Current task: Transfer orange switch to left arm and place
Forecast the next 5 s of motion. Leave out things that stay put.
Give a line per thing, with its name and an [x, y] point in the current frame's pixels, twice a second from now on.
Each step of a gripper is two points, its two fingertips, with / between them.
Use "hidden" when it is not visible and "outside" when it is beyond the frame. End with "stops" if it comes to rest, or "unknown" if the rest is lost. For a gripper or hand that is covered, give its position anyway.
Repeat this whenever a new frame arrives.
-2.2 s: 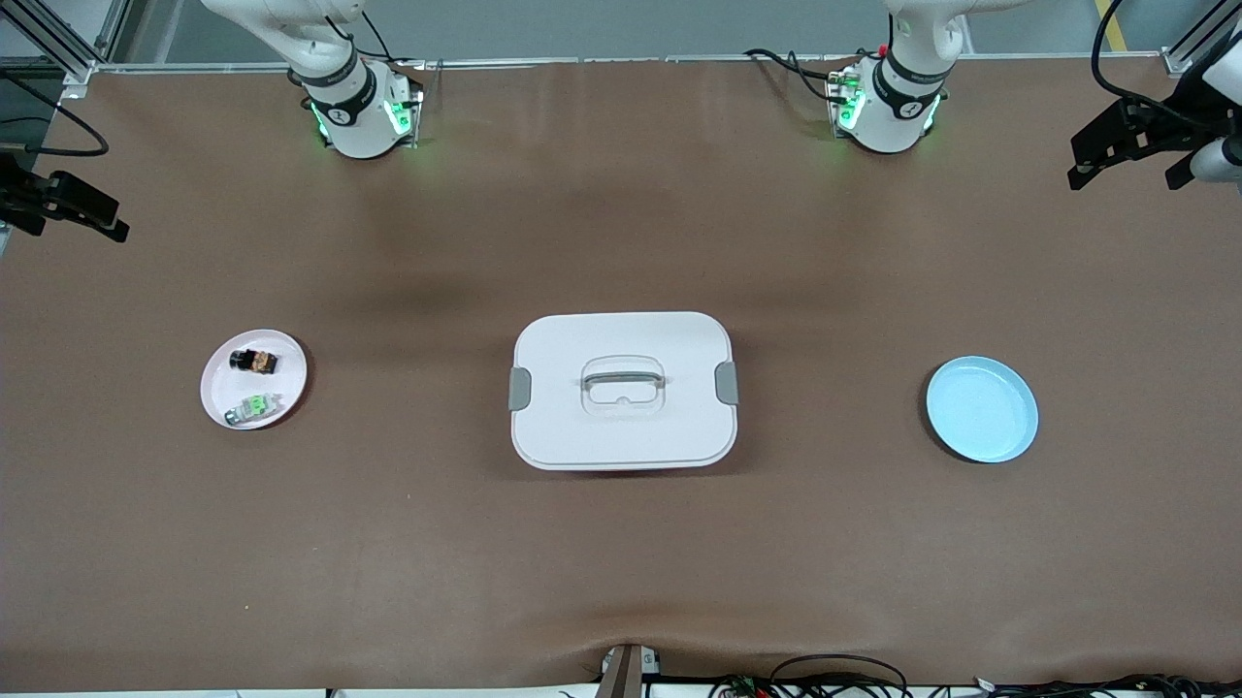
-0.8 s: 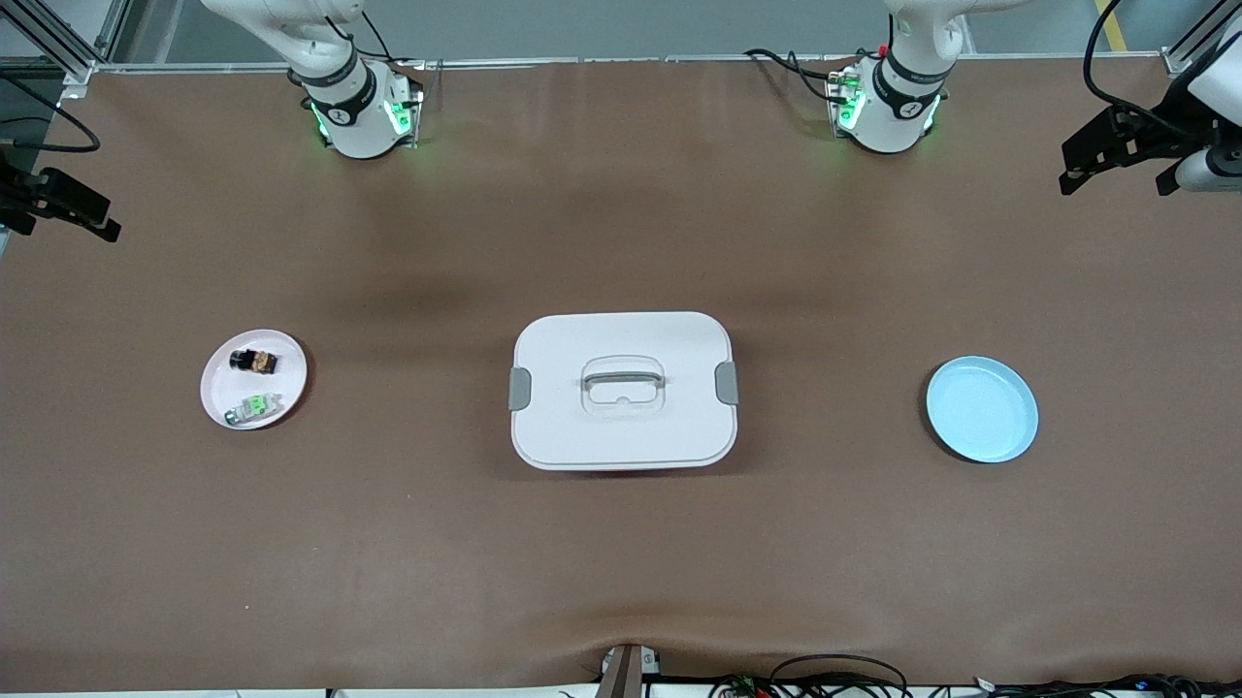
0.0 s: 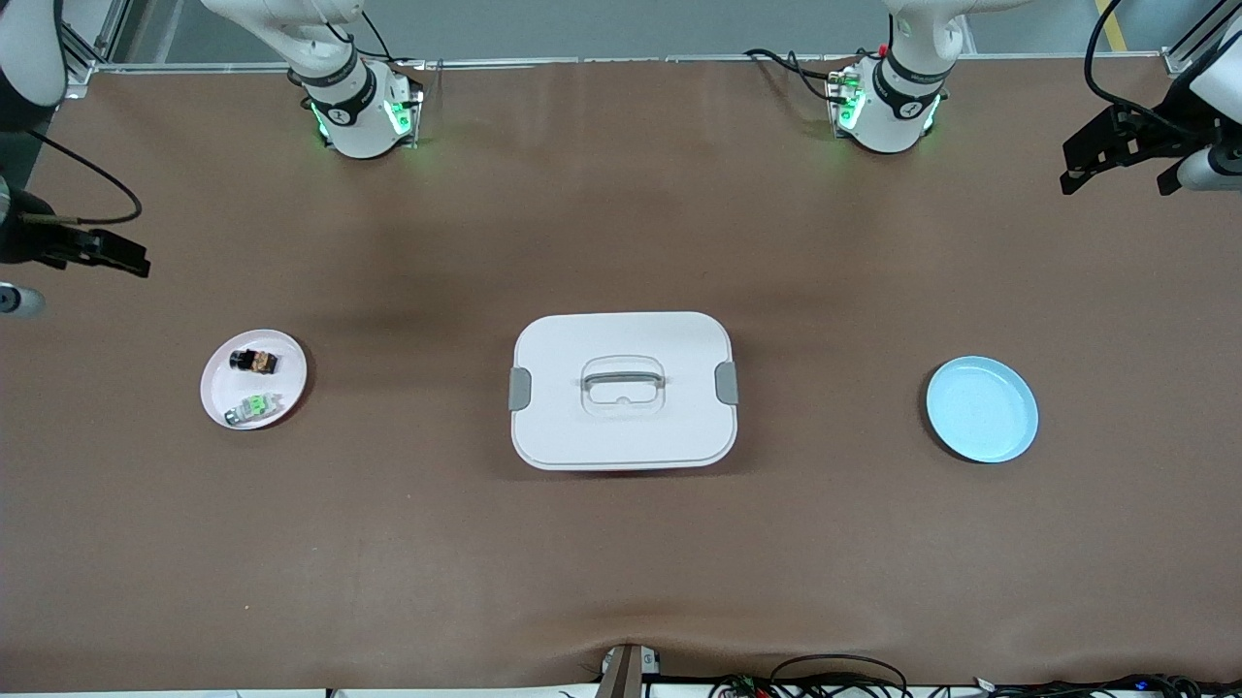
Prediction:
robot's right gripper: [67, 262]/[143, 270] [124, 301]/[189, 308] [161, 318]/[219, 326] [190, 342]/[244, 348] [213, 348]/[264, 353] [220, 350]/[270, 355] [217, 357]/[266, 362] [224, 359]/[272, 364] [229, 358]/[271, 362] [233, 358]/[270, 361] [224, 346]/[262, 348]

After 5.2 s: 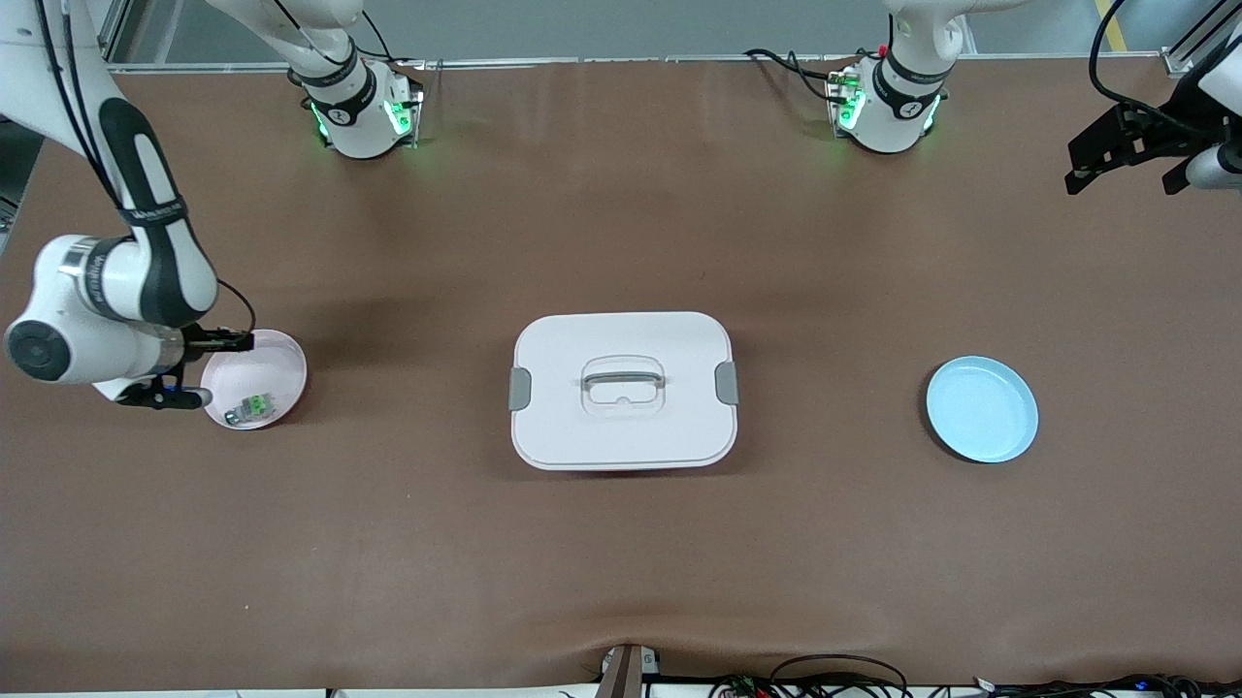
orange and black switch: [233, 341] [228, 312] [305, 274] [434, 237] [577, 216] [664, 215] [718, 223] [746, 231] stops
robot's left gripper: [1072, 188]/[1160, 188] [1075, 188]/[1164, 188] [1078, 188]/[1167, 188] [1079, 188]/[1167, 188] [1079, 188]/[1168, 188] [1078, 188]/[1167, 188] [1050, 197]/[1136, 201] [989, 224]/[1057, 238] [923, 224]/[975, 248] [866, 228]/[907, 262] [803, 214]/[841, 250]
robot's right gripper: [208, 336]/[247, 339] [186, 301]/[229, 307] [281, 256]/[322, 277] [412, 211]/[448, 245] [568, 194]/[596, 234] [663, 188]/[680, 234] [722, 195]/[732, 242] [751, 206]/[758, 254] stops

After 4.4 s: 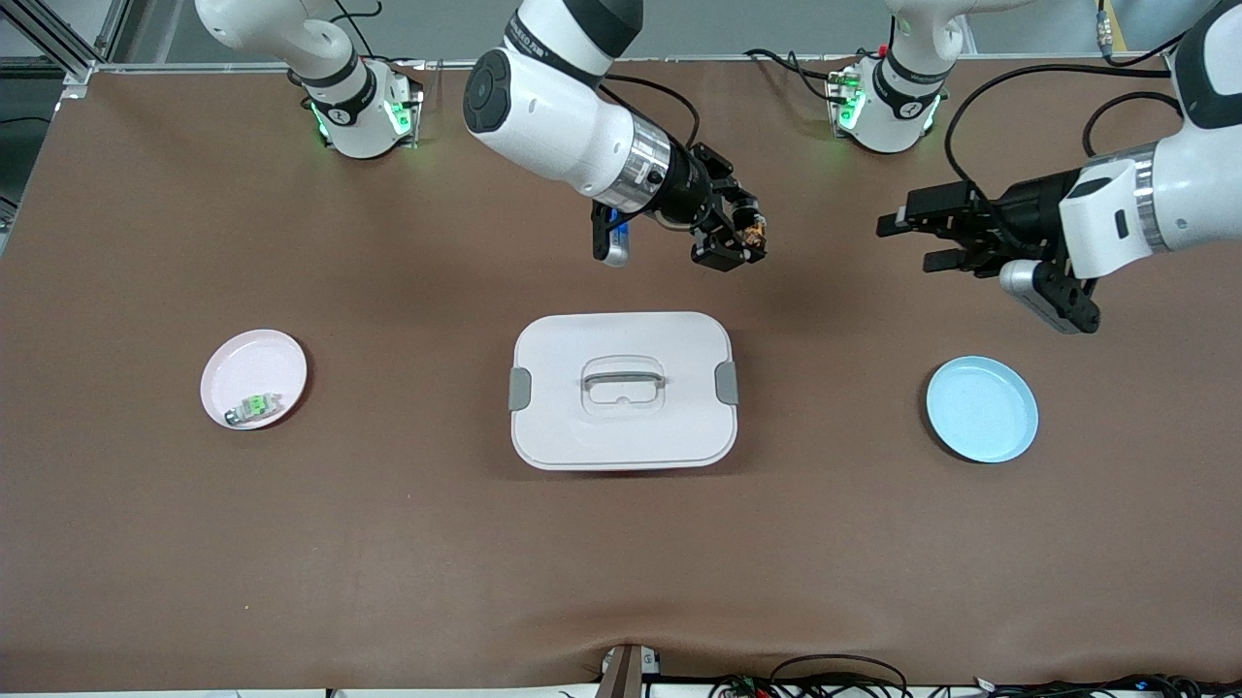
orange and black switch: [751, 235] [751, 237] [751, 237] [751, 237] [751, 237] [751, 237] [751, 237] [765, 244] [831, 286] [909, 335] [973, 374]
robot's left gripper: [882, 227]/[925, 260] [816, 216]/[853, 251] [776, 213]/[813, 250] [743, 218]/[775, 252] [732, 227]/[750, 246] [734, 232]/[747, 245] [733, 231]/[746, 244] [746, 240]/[760, 252] [830, 287]/[846, 297] [899, 336]/[917, 346] [963, 374]/[979, 389]
robot's right gripper: [753, 208]/[760, 255] [753, 210]/[759, 257] [753, 210]/[759, 257] [753, 210]/[759, 257] [753, 210]/[759, 257] [753, 211]/[759, 258] [748, 203]/[756, 265] [747, 207]/[754, 272] [677, 201]/[686, 272] [509, 176]/[545, 231] [344, 196]/[400, 224]

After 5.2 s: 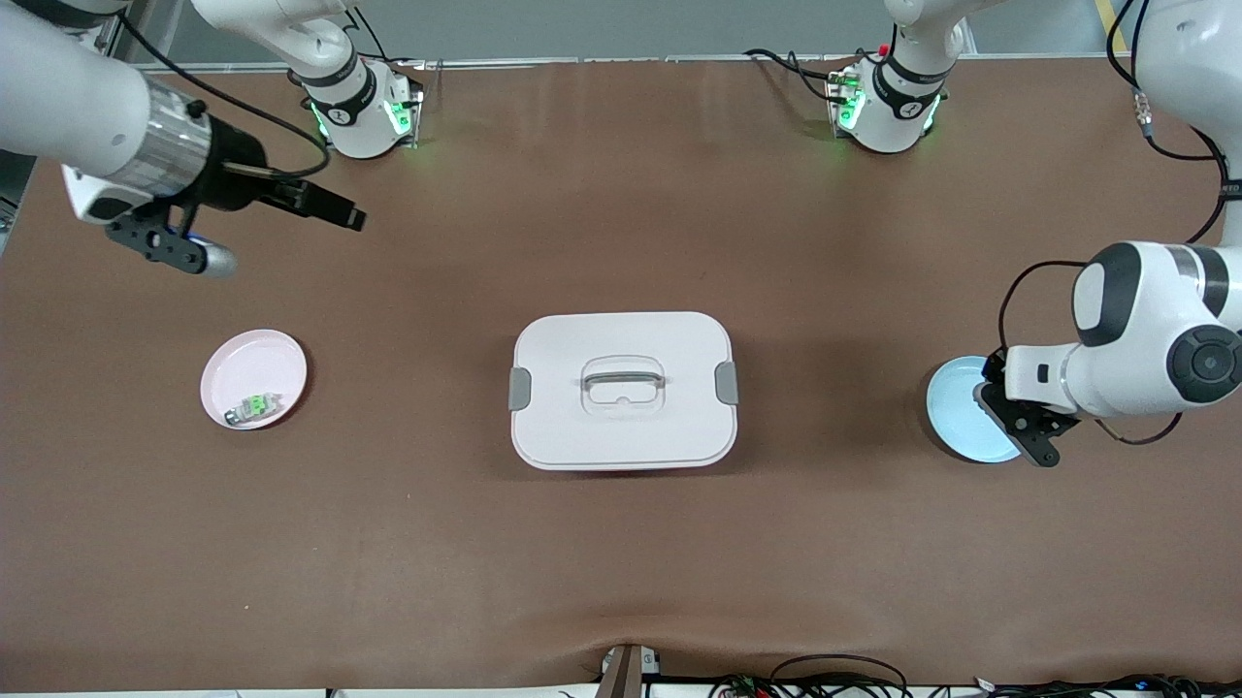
orange and black switch: [994, 382] [986, 407] stops
robot's left gripper: [985, 388]/[1000, 405] [976, 411]/[983, 431] [983, 408]/[987, 427] [978, 405]/[982, 424] [979, 396]/[991, 437] [988, 405]/[1022, 454] [1000, 409]/[1058, 449] [994, 406]/[1062, 431] [972, 376]/[1045, 384] [1002, 366]/[1078, 371] [1047, 343]/[1131, 341]
robot's right gripper: [300, 201]/[359, 221] [170, 223]/[235, 227] [106, 228]/[174, 234] [104, 205]/[174, 210] [57, 202]/[133, 206] stops

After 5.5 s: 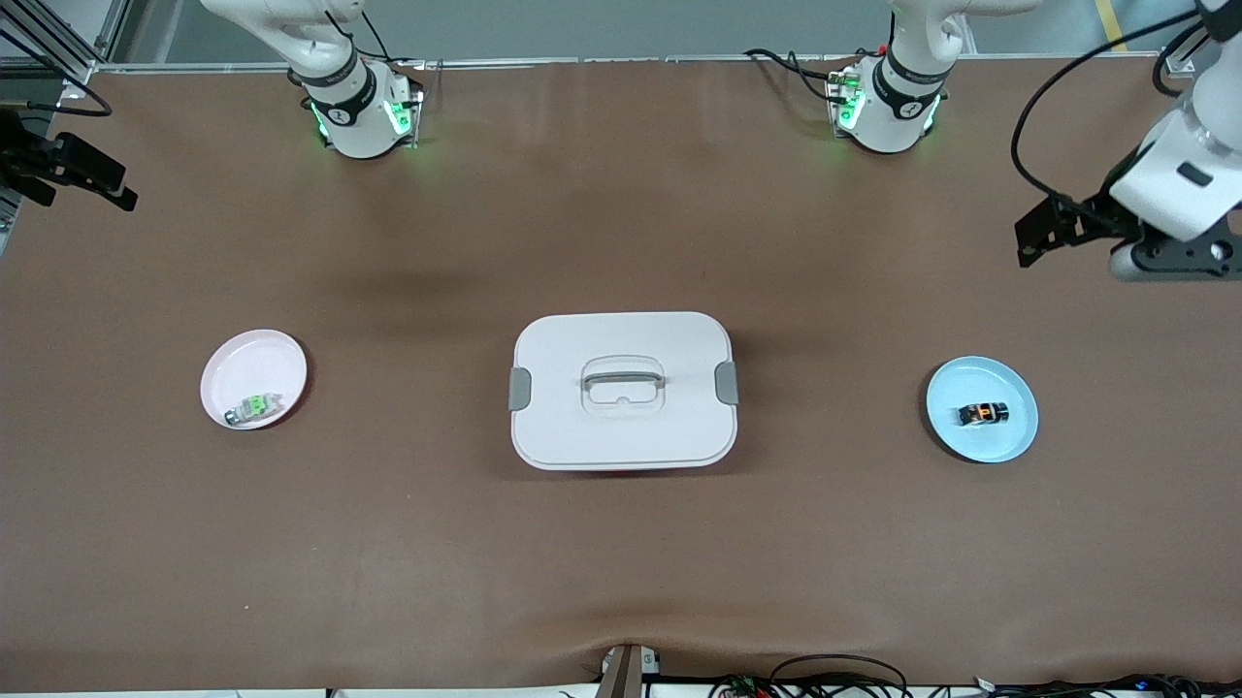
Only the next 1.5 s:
robot's left gripper: [1025, 260]/[1110, 260] [1021, 203]/[1106, 202] [1020, 199]/[1103, 198] [1028, 190]/[1111, 189]

